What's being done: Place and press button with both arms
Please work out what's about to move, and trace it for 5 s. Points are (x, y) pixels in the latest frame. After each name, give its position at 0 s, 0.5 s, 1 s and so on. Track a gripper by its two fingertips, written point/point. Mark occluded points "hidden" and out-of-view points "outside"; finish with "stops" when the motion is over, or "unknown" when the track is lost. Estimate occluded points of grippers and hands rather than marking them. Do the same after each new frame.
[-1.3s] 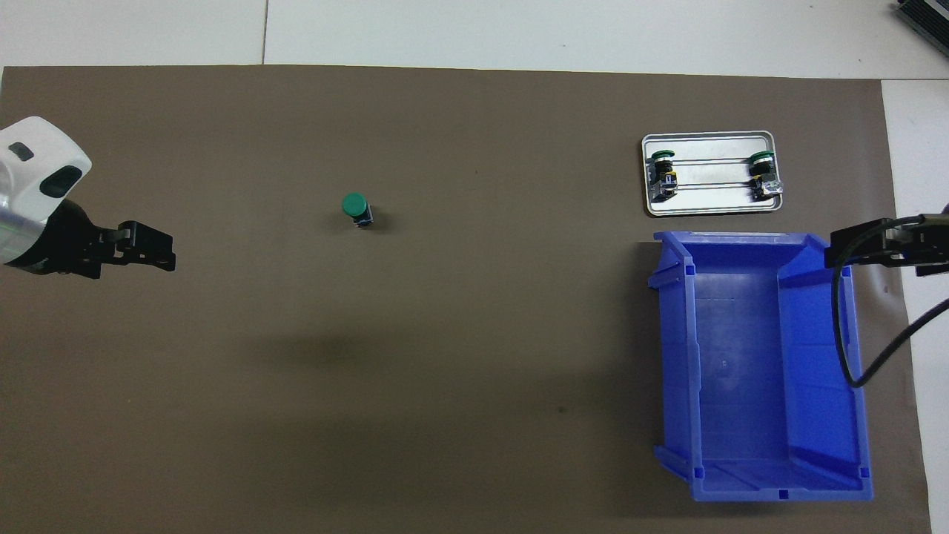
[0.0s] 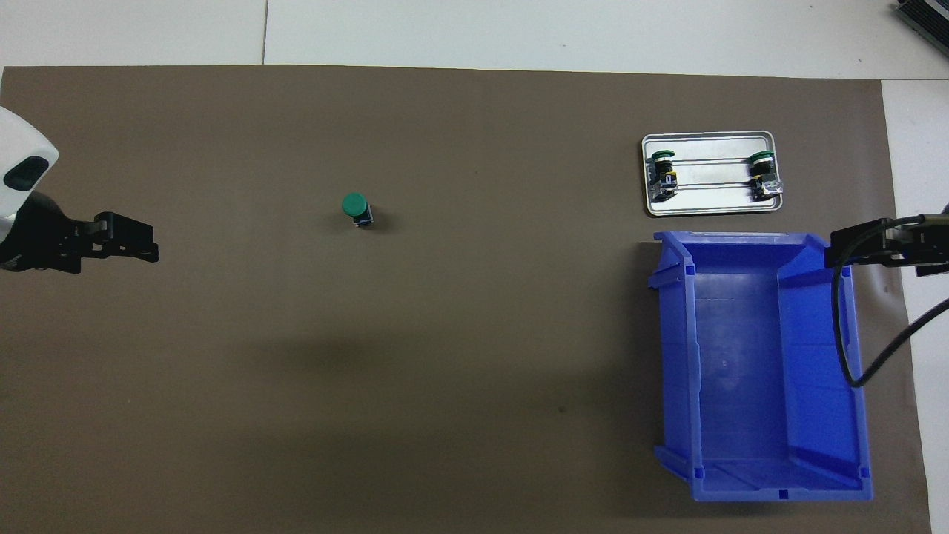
green push button: (357, 209) (357, 209) (357, 209) (357, 209) (357, 209) (357, 209) (357, 209) (357, 209) (357, 209) (357, 204) (450, 186)
robot's left gripper: (149, 251)/(75, 263) (157, 250)/(83, 261) (152, 243)/(77, 255) (146, 247)/(70, 255) (130, 253)/(52, 248) (132, 254)/(53, 247) (140, 250)/(61, 249) (148, 247)/(69, 251) stops
robot's right gripper: (918, 265)/(832, 258) (918, 265)/(832, 258) (918, 265)/(832, 258) (899, 247)/(815, 241) (681, 197)/(613, 195) (477, 178)/(419, 180) (387, 209)/(332, 222) (392, 194)/(340, 213) (382, 199)/(334, 217) (374, 194)/(342, 206) (370, 172)/(352, 178)

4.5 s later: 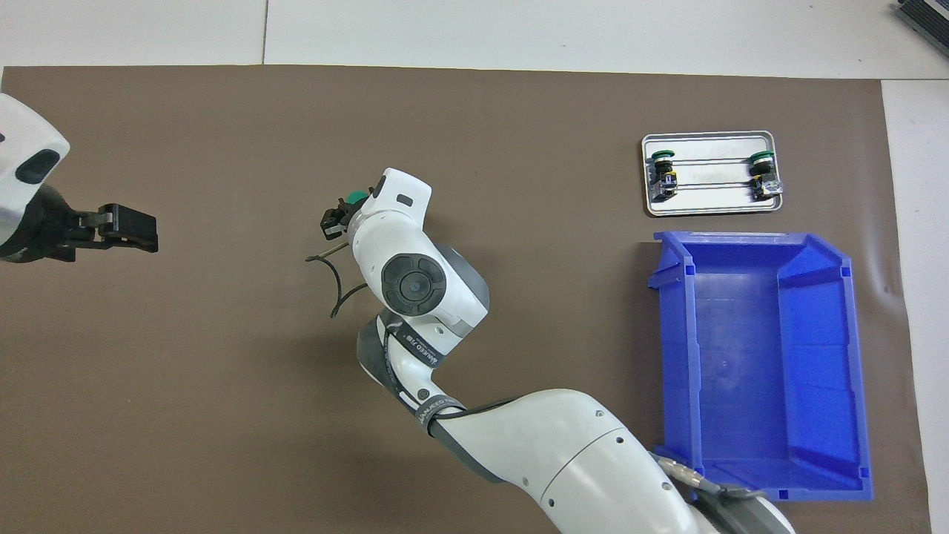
green push button: (357, 203) (460, 184) (562, 165) (661, 150) (702, 205) (743, 260) (766, 301) (744, 307) (741, 311) stops
robot's left gripper: (149, 241)/(70, 251) (149, 241)/(70, 251) (149, 241)/(71, 251) (153, 242)/(74, 250) (154, 236)/(76, 242) (146, 206)/(67, 213) (153, 198)/(76, 205) (157, 218)/(80, 224) (155, 228)/(78, 235) stops
robot's right gripper: (372, 193)/(344, 204) (372, 165)/(354, 171) (504, 76)/(482, 78) (670, 148)/(647, 149) (753, 225)/(732, 228) (786, 286)/(766, 289) (765, 294)/(746, 295) (746, 301)/(728, 302) (746, 309)/(721, 311) (770, 303)/(718, 307) (823, 268)/(762, 269)

